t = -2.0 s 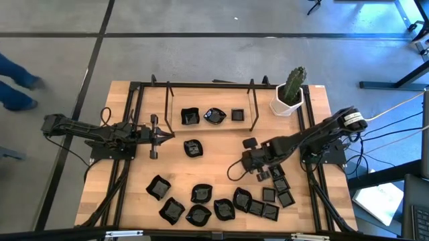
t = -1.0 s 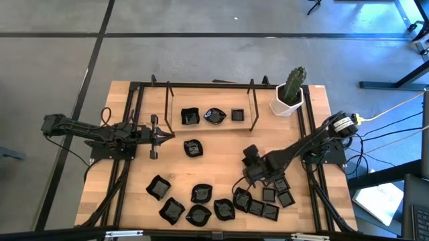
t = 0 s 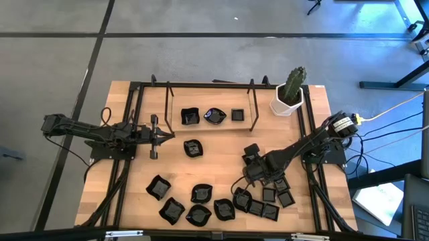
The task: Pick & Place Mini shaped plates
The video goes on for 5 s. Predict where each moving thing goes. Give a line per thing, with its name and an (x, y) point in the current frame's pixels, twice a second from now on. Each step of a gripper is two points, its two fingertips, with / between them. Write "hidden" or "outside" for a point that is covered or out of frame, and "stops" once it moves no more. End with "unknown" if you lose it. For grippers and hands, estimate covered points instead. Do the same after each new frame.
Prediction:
small black square dish: (250, 159) (243, 149) (239, 133) (238, 115) stops
robot's right gripper: (252, 165)/(251, 165) (245, 159)/(245, 159) (237, 135)/(237, 135) (233, 122)/(233, 122) (237, 114)/(237, 114) (238, 114)/(238, 114) (238, 115)/(238, 114) (238, 117)/(238, 114) (221, 140)/(220, 138) (264, 159)/(263, 159) (266, 163)/(266, 162)

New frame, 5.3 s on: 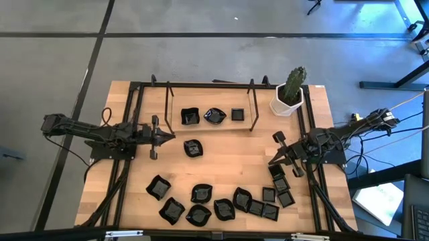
black wavy-edged dish: (158, 187) (158, 187) (158, 187) (158, 187) (158, 187) (158, 187) (161, 183) (165, 177) hidden hidden hidden
robot's left gripper: (175, 136)/(175, 137) (177, 154)/(176, 154) (169, 180)/(169, 181) (163, 187)/(162, 191) (155, 191)/(153, 201) (155, 190)/(152, 199) (154, 192)/(153, 195) (153, 185)/(153, 185) (182, 168)/(182, 168) (191, 127)/(191, 127) (191, 122)/(191, 122)

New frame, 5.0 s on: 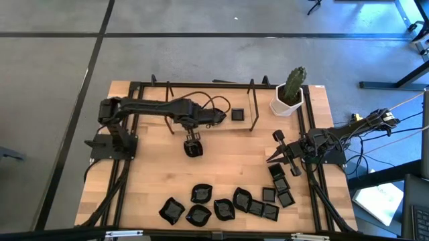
robot's left gripper: (191, 122)/(191, 122) (190, 119)/(190, 119) (191, 120)/(191, 123) (192, 113)/(193, 118) (202, 134)/(202, 134) (187, 137)/(187, 137) (185, 140)/(185, 140) stops
robot's right gripper: (265, 162)/(265, 161) (265, 162)/(265, 161) (265, 162)/(265, 161) (265, 162)/(265, 161) (265, 163)/(265, 162) (265, 162)/(265, 161) (264, 163)/(264, 162) (255, 153)/(255, 152) (246, 169)/(246, 168) (253, 185)/(253, 183) (248, 193)/(248, 189)

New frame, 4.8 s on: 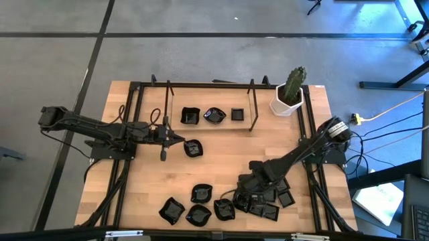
black leaf-shaped dish: (242, 199) (242, 199) (243, 199) (242, 196) (238, 178) (219, 131) (217, 112) stops
robot's right gripper: (252, 191)/(252, 187) (248, 195)/(248, 190) (248, 197)/(248, 192) (245, 195)/(246, 192) (243, 181)/(243, 181) (219, 130)/(219, 130) (214, 109)/(214, 109) (214, 108)/(214, 108) (213, 106)/(211, 104) (208, 109)/(207, 107) (208, 112)/(208, 112)

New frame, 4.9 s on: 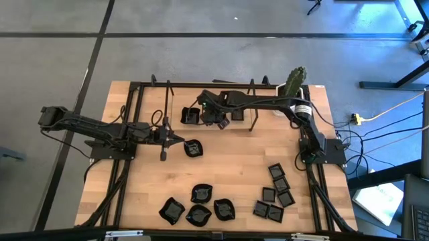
robot's right gripper: (208, 112)/(208, 111) (211, 116)/(211, 115) (204, 103)/(204, 103) (207, 107)/(207, 107) (213, 112)/(213, 112) (259, 147)/(259, 147) (266, 155)/(266, 155) (271, 162)/(271, 161) (262, 165)/(263, 164) (267, 170)/(269, 167) (267, 174)/(273, 169)

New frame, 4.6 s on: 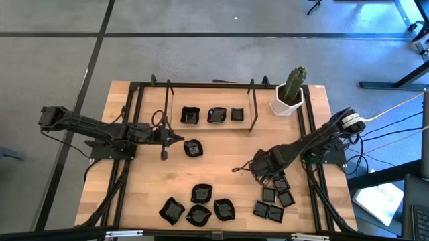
small black square dish: (276, 171) (276, 171) (276, 170) (273, 168) (264, 161) (247, 139) (237, 124) (237, 120) (237, 116) stops
robot's right gripper: (267, 173)/(270, 169) (267, 174)/(273, 169) (270, 174)/(274, 170) (270, 170)/(270, 170) (258, 170)/(258, 170) (237, 149)/(238, 149) (236, 120)/(236, 120) (235, 115)/(235, 115) stops

